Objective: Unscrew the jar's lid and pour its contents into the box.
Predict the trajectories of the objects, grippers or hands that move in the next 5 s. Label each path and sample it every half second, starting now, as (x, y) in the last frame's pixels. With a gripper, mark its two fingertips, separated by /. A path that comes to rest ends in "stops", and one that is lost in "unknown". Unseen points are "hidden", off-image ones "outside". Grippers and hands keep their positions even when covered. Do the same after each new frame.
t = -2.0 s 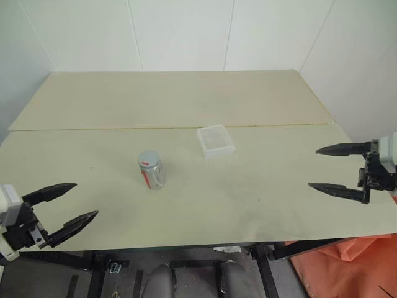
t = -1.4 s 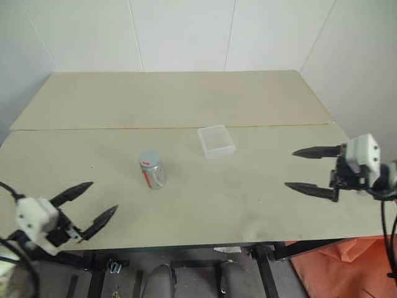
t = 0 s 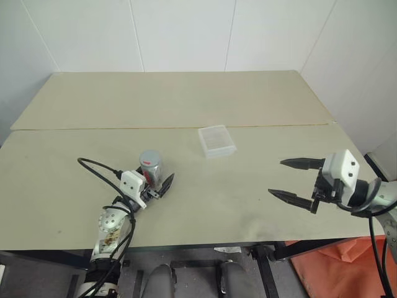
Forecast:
silver and red jar: (152, 171) (153, 171) (172, 167) (182, 169) (185, 171) (184, 171) (194, 182) (195, 179) (197, 177) (192, 163) (194, 159)
grey lid with red arrow: (149, 159) (150, 160) (171, 153) (181, 156) (184, 158) (183, 158) (195, 171) (197, 167) (199, 164) (194, 150) (195, 145)
left gripper: (149, 161)/(174, 173) (150, 163)/(169, 170) (174, 157)/(189, 171) (183, 161)/(198, 176) (186, 163)/(201, 179) (185, 163)/(201, 179) (198, 174)/(210, 196) (199, 171)/(211, 191) (200, 169)/(213, 189) (192, 155)/(207, 169) (194, 150)/(208, 164)
right gripper: (280, 163)/(268, 190) (269, 159)/(256, 185) (214, 137)/(194, 160) (194, 140)/(174, 164) (187, 142)/(168, 166) (183, 146)/(170, 165) (187, 159)/(189, 185) (184, 156)/(197, 179) (194, 144)/(200, 175) (209, 133)/(189, 160) (206, 131)/(184, 152)

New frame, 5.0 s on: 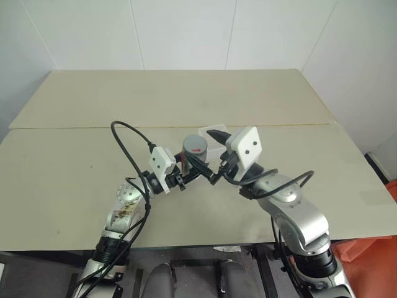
silver and red jar: (194, 159) (192, 161) (191, 162) (190, 161) (190, 160) (190, 160) (193, 173) (202, 180) (201, 180) (198, 179) (194, 177)
grey lid with red arrow: (195, 145) (194, 147) (193, 148) (192, 146) (192, 146) (192, 146) (192, 161) (202, 170) (202, 170) (198, 168) (194, 165)
left gripper: (194, 150)/(208, 164) (192, 151)/(207, 166) (190, 152)/(205, 167) (188, 151)/(204, 166) (188, 151)/(203, 166) (189, 151)/(203, 166) (195, 163)/(210, 181) (205, 171)/(221, 190) (205, 171)/(220, 190) (200, 169)/(215, 187) (196, 167)/(210, 184)
right gripper: (206, 131)/(184, 152) (197, 133)/(180, 148) (195, 134)/(181, 150) (202, 134)/(182, 153) (197, 135)/(178, 156) (195, 135)/(179, 151) (189, 148)/(183, 174) (190, 160)/(202, 185) (191, 157)/(199, 184) (191, 149)/(189, 178) (192, 140)/(179, 173)

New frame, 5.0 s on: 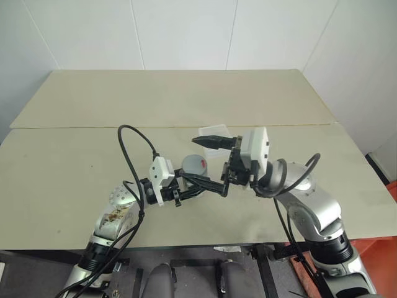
silver and red jar: (194, 177) (192, 176) (189, 174) (187, 176) stops
grey lid with red arrow: (194, 165) (192, 165) (189, 163) (186, 163) stops
left gripper: (196, 167)/(210, 184) (194, 166)/(208, 184) (191, 165)/(206, 182) stops
right gripper: (192, 140)/(179, 173) (190, 143)/(176, 173) (198, 145)/(186, 176) (223, 147)/(210, 174) (202, 147)/(190, 177) (184, 143)/(172, 173) (203, 145)/(190, 173) (214, 149)/(203, 180) (206, 147)/(196, 178) (198, 145)/(188, 176) (203, 142)/(192, 173)

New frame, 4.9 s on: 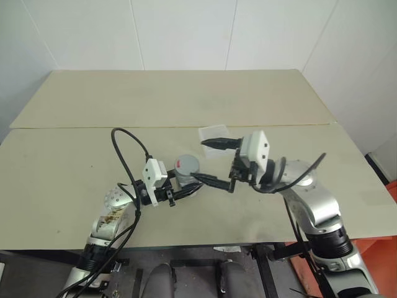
right gripper: (200, 143)/(190, 174) (214, 139)/(202, 168) (198, 148)/(188, 179) (188, 149)/(179, 177) (185, 152)/(179, 173) (185, 155)/(180, 175) (184, 158)/(180, 179) (190, 147)/(183, 168) (197, 150)/(187, 181) (194, 151)/(185, 178) (192, 152)/(184, 176)

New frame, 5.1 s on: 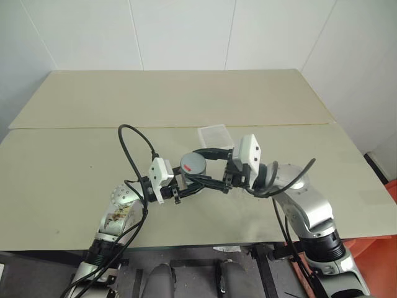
silver and red jar: (194, 174) (194, 176) (188, 173) (186, 149) (197, 109) (221, 104) (216, 93) (212, 81) (219, 85) (221, 98) (219, 90)
grey lid with red arrow: (194, 164) (207, 143) (257, 187) (269, 199) (277, 203) (278, 203) (278, 202) stops
left gripper: (195, 164)/(209, 182) (195, 166)/(210, 184) (189, 163)/(204, 180) (184, 142)/(197, 155) (199, 97)/(204, 104) (228, 99)/(233, 95) (221, 87)/(227, 82) (215, 75)/(221, 69) (221, 79)/(229, 74) (226, 93)/(234, 89) (223, 85)/(231, 80)
right gripper: (192, 152)/(184, 176) (208, 132)/(198, 152) (261, 178)/(246, 194) (269, 164)/(251, 180) (268, 154)/(248, 171) (276, 161)/(253, 176) (275, 163)/(252, 177) (274, 164)/(251, 179) (274, 171)/(250, 185) (281, 181)/(255, 193) (281, 181)/(254, 193)

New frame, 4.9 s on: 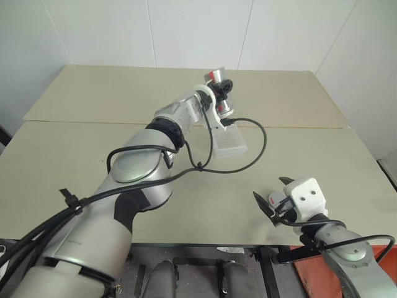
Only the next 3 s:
silver and red jar: (220, 92) (210, 84) (177, 89) (157, 113) (165, 128) (170, 137) (165, 138)
small dark piece: hidden hidden (220, 136) (223, 147) (222, 147) (221, 147) (218, 147)
left gripper: (225, 87)/(233, 83) (211, 79)/(220, 77) (169, 84)/(185, 96) (150, 111)/(169, 114) (157, 126)/(176, 128) (153, 142)/(179, 145) (135, 161)/(159, 170)
right gripper: (279, 178)/(253, 191) (286, 187)/(259, 197) (284, 174)/(257, 186) (275, 167)/(251, 181) (269, 166)/(246, 180) (266, 165)/(244, 181) (266, 165)/(246, 183)

